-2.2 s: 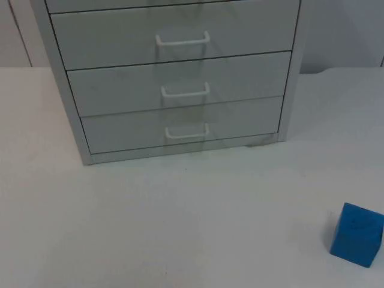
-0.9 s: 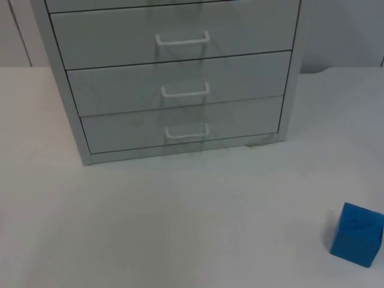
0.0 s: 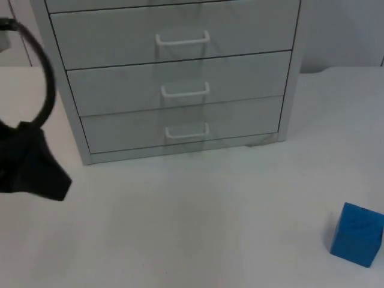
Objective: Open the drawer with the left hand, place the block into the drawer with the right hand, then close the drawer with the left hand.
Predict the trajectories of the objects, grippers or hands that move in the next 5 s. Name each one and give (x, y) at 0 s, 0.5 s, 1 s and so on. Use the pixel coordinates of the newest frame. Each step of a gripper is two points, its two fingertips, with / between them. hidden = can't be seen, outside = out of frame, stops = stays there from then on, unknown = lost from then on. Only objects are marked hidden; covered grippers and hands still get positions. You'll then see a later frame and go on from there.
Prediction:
grey drawer with white handle: (182, 125) (182, 125) (182, 125) (182, 125) (182, 125) (182, 125) (183, 129) (186, 139) (189, 150) (191, 157) (192, 160)
robot's left gripper: outside/(46, 189) (119, 155)/(150, 203) (168, 153)/(181, 203) (202, 144)/(205, 190) (200, 128)/(206, 169) (197, 124)/(203, 163) (193, 136)/(197, 164) (191, 149)/(192, 152) (204, 207)/(204, 210) (213, 229)/(213, 232) (208, 228)/(215, 261)

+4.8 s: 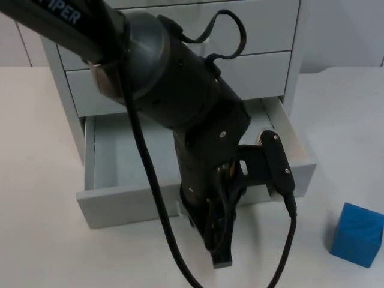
robot's left gripper: (213, 228)/(214, 234) (206, 229)/(216, 274) (211, 211)/(222, 256) (206, 179)/(221, 225) (199, 153)/(227, 193) (134, 125)/(171, 152) outside/(42, 151) outside outside outside outside

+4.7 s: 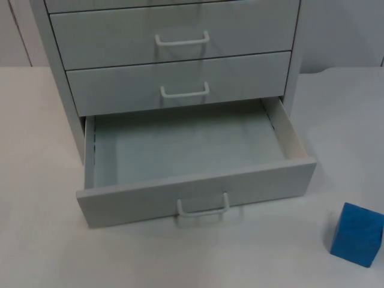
blue block: (358, 235) (358, 235) (358, 235) (358, 234) (357, 232) (360, 227) (348, 209) (304, 176) (260, 143) (260, 150) (260, 156)
robot's right gripper: outside outside (362, 233)/outside (346, 242)/(378, 196) (348, 229)/(365, 203) (348, 228)/(364, 204) (364, 174)/outside (281, 120)/(311, 105) (242, 128)/(268, 116) (233, 130)/(258, 119) (236, 46)/(270, 37)

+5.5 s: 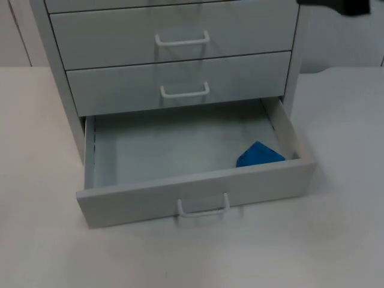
robot's left gripper: outside outside outside outside outside outside outside outside (60, 150)/(60, 150) (146, 199)/(146, 199) (157, 209)/(157, 209)
robot's right gripper: outside (368, 119)/outside outside outside outside outside outside outside outside outside outside

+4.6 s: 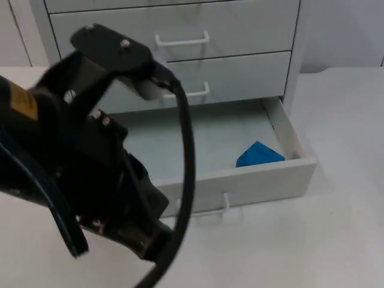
blue block: (260, 163) (260, 163) (260, 163) (260, 163) (259, 162) (248, 133) hidden hidden hidden hidden hidden
grey drawer with white handle: (192, 160) (192, 160) (192, 160) (192, 160) (191, 160) (186, 143) (184, 135) (183, 127) stops
robot's left gripper: (155, 209)/(155, 209) (154, 212)/(154, 212) (165, 219)/(165, 219) (177, 212)/(177, 212) (183, 194)/(183, 194) (169, 161)/(169, 161) (156, 133)/(156, 133) (157, 132)/(157, 132) (169, 163)/(169, 163) (201, 169)/(201, 169) (87, 68)/(87, 68)

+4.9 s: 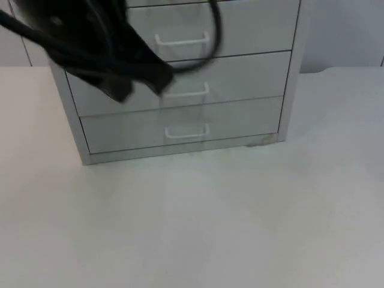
robot's left gripper: (126, 95)/(127, 95) outside outside outside outside outside outside outside outside outside outside

